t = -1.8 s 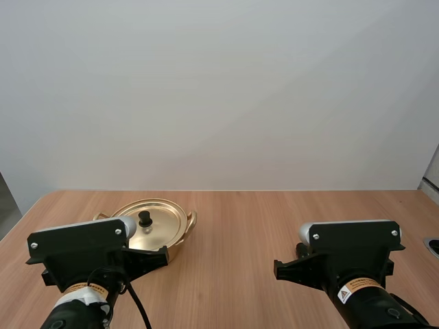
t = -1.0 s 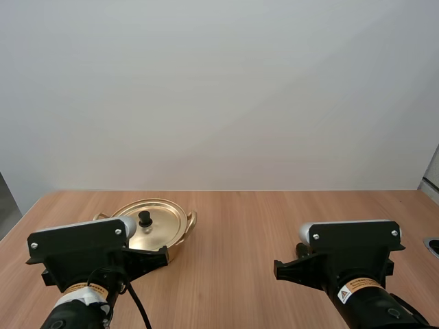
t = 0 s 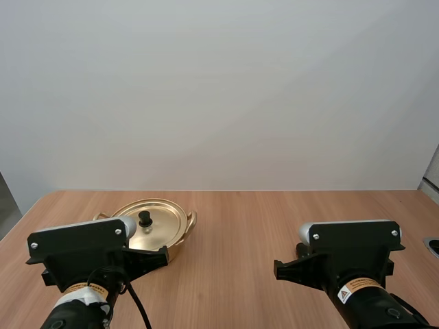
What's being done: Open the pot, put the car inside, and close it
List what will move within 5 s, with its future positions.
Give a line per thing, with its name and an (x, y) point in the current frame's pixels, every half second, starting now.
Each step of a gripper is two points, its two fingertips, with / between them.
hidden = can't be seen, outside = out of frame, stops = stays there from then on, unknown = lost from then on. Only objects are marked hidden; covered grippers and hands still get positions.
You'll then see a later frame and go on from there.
robot's left gripper: (125, 237)/(125, 237) (125, 237)/(125, 237) (125, 237)/(125, 237) (125, 237)/(125, 237) (125, 237)/(125, 237) (120, 221)/(120, 221) (96, 146)/(96, 146) (121, 152)/(121, 152) (125, 173)/(125, 173) (127, 217)/(153, 222) (138, 213)/(163, 216)
robot's right gripper: (314, 244)/(314, 244) (314, 244)/(314, 244) (314, 244)/(314, 244) (314, 244)/(314, 244) (314, 244)/(314, 244) (313, 233)/(313, 233) (333, 168)/(333, 168) (323, 197)/(323, 197) (317, 207)/(317, 207) stops

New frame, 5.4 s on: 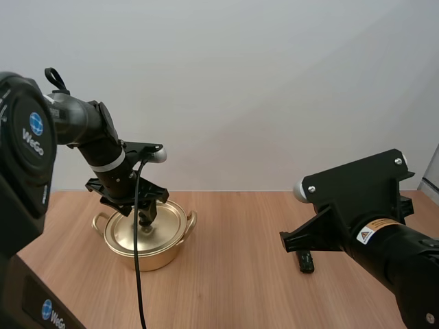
gold pot lid with black knob: (145, 226) (145, 226) (145, 226) (146, 226) (147, 227) (138, 117) (133, 51) hidden hidden hidden hidden
robot's left gripper: (131, 213)/(156, 218) (133, 210)/(157, 215) (135, 213)/(157, 217) (140, 220)/(162, 223) (142, 222)/(155, 224) (136, 139)/(148, 142) outside outside outside outside outside
robot's right gripper: (319, 207)/(319, 207) (321, 206)/(321, 206) (321, 206)/(321, 206) (321, 206)/(321, 206) (321, 206)/(321, 206) (321, 206)/(321, 206) (321, 206)/(321, 206) (318, 207)/(318, 207) (309, 192)/(309, 192) (298, 238)/(328, 225) (292, 236)/(320, 223)

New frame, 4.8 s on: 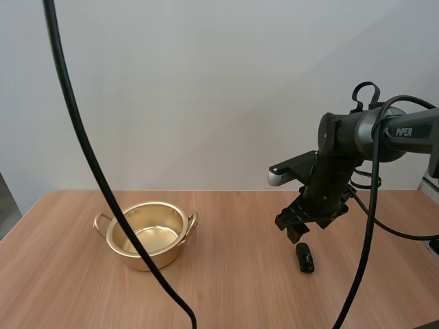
black toy car: (305, 257) (305, 257) (305, 257) (305, 257) (305, 257) (305, 257) (305, 257) (305, 257) (304, 247) (303, 229) (303, 212)
robot's right gripper: (292, 238)/(321, 225) (286, 241)/(317, 230) (287, 246)/(317, 235) (291, 246)/(321, 236) (280, 241)/(311, 235) (288, 254)/(319, 246) (288, 256)/(318, 248) (287, 257)/(316, 249) (292, 260)/(311, 255) (295, 258)/(309, 254) (292, 222)/(306, 218)

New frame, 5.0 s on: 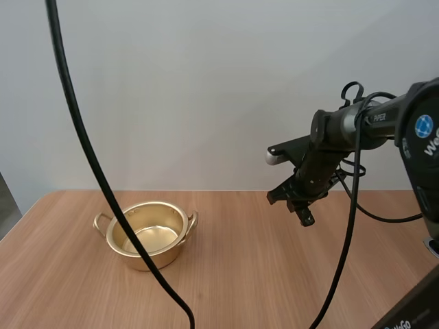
black toy car: (303, 212) (289, 121) (243, 155) (197, 189) (151, 223) (153, 229) (155, 235) (157, 239) stops
robot's right gripper: (292, 222)/(306, 218) (275, 111)/(291, 107) (202, 102)/(216, 98) (135, 186)/(147, 177) (136, 229)/(145, 218) (144, 242)/(152, 231) (145, 249)/(153, 238) (143, 254)/(156, 236) (138, 245)/(154, 223) (130, 180)/(149, 157) (231, 90)/(231, 90)

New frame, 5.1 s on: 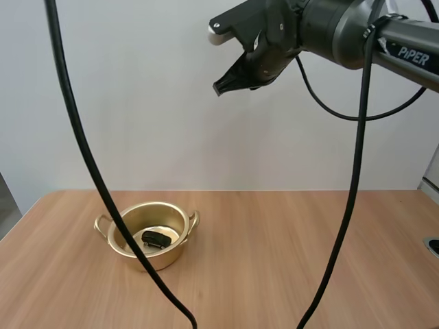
gold pot lid with black knob: hidden hidden hidden hidden hidden hidden hidden (130, 108) (141, 176) (145, 204) (145, 214)
robot's left gripper: outside outside outside outside outside outside outside/(129, 3) (124, 104)/(139, 107) (136, 169)/(149, 171) (141, 197)/(153, 198) (141, 200)/(153, 202)
robot's right gripper: (249, 82)/(249, 82) (320, 64)/(320, 64) (319, 83)/(319, 83) (310, 143)/(310, 143) (310, 147)/(310, 147) (320, 123)/(320, 123) (322, 120)/(322, 120) (322, 120)/(322, 120) (323, 118)/(323, 118) (326, 113)/(326, 113) (326, 113)/(326, 113)

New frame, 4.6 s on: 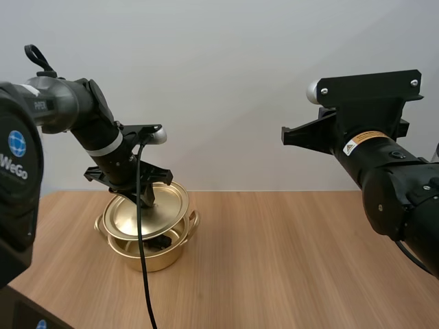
gold pot lid with black knob: (145, 210) (145, 216) (146, 221) (147, 225) stops
robot's left gripper: (141, 201)/(153, 202) (142, 202)/(153, 204) (142, 213)/(153, 215) (143, 218)/(154, 219) (143, 220)/(155, 222) (138, 219)/(165, 223) (137, 215)/(166, 219) (131, 165)/(161, 172) (83, 34)/(131, 44) outside (49, 111)/(112, 115)

